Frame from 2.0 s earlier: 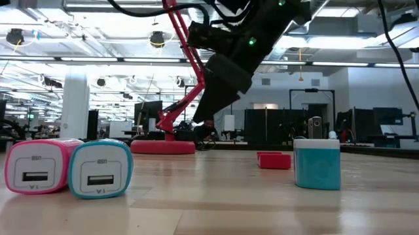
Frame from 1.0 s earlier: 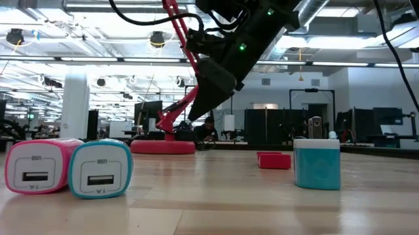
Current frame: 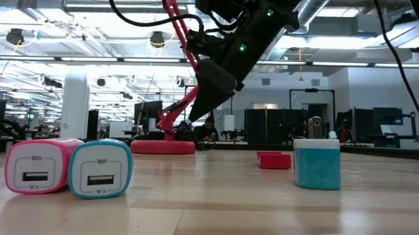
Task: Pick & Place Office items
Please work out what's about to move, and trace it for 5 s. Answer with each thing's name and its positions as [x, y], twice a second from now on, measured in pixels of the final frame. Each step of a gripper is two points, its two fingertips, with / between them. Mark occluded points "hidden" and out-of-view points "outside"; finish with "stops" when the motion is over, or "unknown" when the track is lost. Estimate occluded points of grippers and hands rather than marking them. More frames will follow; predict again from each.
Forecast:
robot's left gripper: outside outside outside [24, 48]/outside [93, 54]/[81, 32] [97, 53]/[86, 31] [97, 52]/[86, 31] [97, 52]/[87, 30] [99, 49]/[87, 28] [100, 46]/[88, 24] [100, 47]/[88, 24]
robot's right gripper: [191, 119]/[199, 114] [191, 119]/[199, 114] [203, 104]/[212, 103] [268, 115]/[270, 116] [314, 97]/[295, 110] [316, 143]/[296, 145] [315, 169]/[305, 165] outside outside outside outside

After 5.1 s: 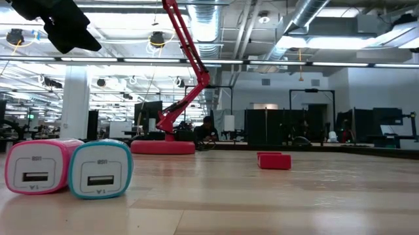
red plastic block: [274, 161] [274, 161] [274, 161] [274, 161] [274, 161] [274, 161] [273, 160] [272, 160] [246, 131] [206, 81] [192, 79]
robot's left gripper: [100, 47]/[88, 25] [100, 47]/[88, 25] [100, 47]/[88, 25] [102, 45]/[90, 24] [103, 44]/[90, 23] [105, 43]/[92, 23] [111, 42]/[102, 24] [112, 40]/[104, 22] [121, 40]/[116, 19] [154, 68]/[158, 47] [170, 73]/[175, 50]
robot's right gripper: outside outside outside [318, 96]/[328, 106] [284, 95]/[282, 109] [285, 116]/[258, 120] [302, 170]/[257, 163] [287, 172]/[266, 169] [240, 131]/[235, 124] [206, 80]/[203, 74] [186, 85]/[183, 76]

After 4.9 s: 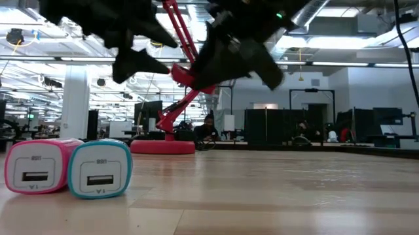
red plastic block: [193, 79] [188, 81] [182, 84] [179, 84] [120, 58] hidden hidden hidden hidden hidden hidden
robot's left gripper: [169, 70]/[174, 47] [167, 92]/[172, 70] [169, 87]/[173, 73] [169, 84]/[170, 79] [151, 62]/[149, 56] outside outside outside outside outside outside
robot's right gripper: [193, 86]/[190, 77] [177, 87]/[175, 77] [180, 90]/[177, 79] [180, 93]/[175, 75] [225, 79]/[214, 72] [239, 95]/[246, 94] [225, 109]/[237, 108] [225, 118]/[237, 115] stops

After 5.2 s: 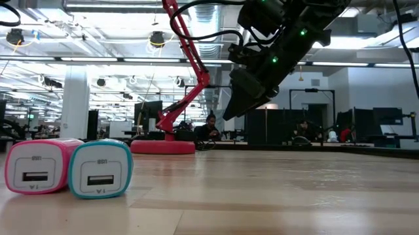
pink and white USB charger: [43, 166] [43, 166] [43, 166] [43, 166] [43, 166] [43, 166] [43, 166] [43, 166] [47, 163] [70, 145] [140, 104]
teal and white USB charger: [101, 168] [101, 168] [101, 168] [101, 168] [101, 168] [101, 168] [101, 168] [101, 168] [103, 169] [115, 169] [134, 168]
robot's left gripper: outside outside outside outside [68, 43]/[20, 4] [79, 101]/[1, 68] [102, 116]/[14, 96] [105, 151]/[6, 149] [100, 175]/[8, 178] [88, 165]/[36, 164] [159, 107]/[135, 105]
robot's right gripper: [224, 118]/[236, 116] [224, 118]/[236, 116] [224, 118]/[235, 116] [223, 118]/[235, 116] [207, 99]/[218, 99] [214, 106]/[222, 102] [214, 104]/[222, 101] [213, 103]/[221, 101] [213, 103]/[222, 101] [214, 103]/[222, 101] [209, 95]/[224, 108]

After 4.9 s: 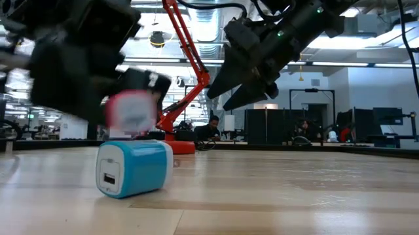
pink and white USB charger: [130, 112] [182, 70] [173, 102] [169, 101] [171, 101] [185, 107] [201, 115] [193, 77] [180, 7] hidden hidden
robot's left gripper: [138, 129]/[107, 128] [182, 78]/[176, 76] [171, 107]/[169, 105] [168, 108]/[163, 105] [169, 106]/[165, 103] [171, 105]/[166, 100] [165, 85]/[155, 76] [164, 68]/[153, 47] [169, 16]/outside outside outside
robot's right gripper: [209, 97]/[224, 109] [214, 89]/[221, 103] [187, 104]/[197, 107] [168, 96]/[178, 103] [171, 98]/[176, 102] [171, 98]/[176, 102] [195, 113]/[198, 116] [192, 72]/[196, 78] [177, 1]/[181, 11] outside outside

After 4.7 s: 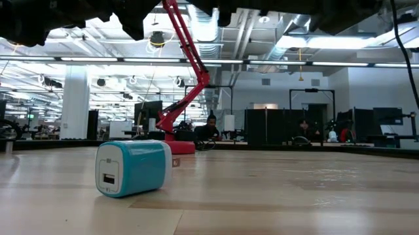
robot's left gripper: outside outside outside [165, 54]/[159, 47] [172, 76]/[172, 76] [170, 81]/[170, 82] [170, 77]/[171, 79] [173, 72]/[174, 73] stops
robot's right gripper: outside outside outside/[160, 1] [184, 24]/[198, 50] [185, 56]/[205, 77] [152, 63]/[178, 82] [158, 74]/[183, 89] [159, 75]/[178, 88] [162, 77]/[175, 86] stops

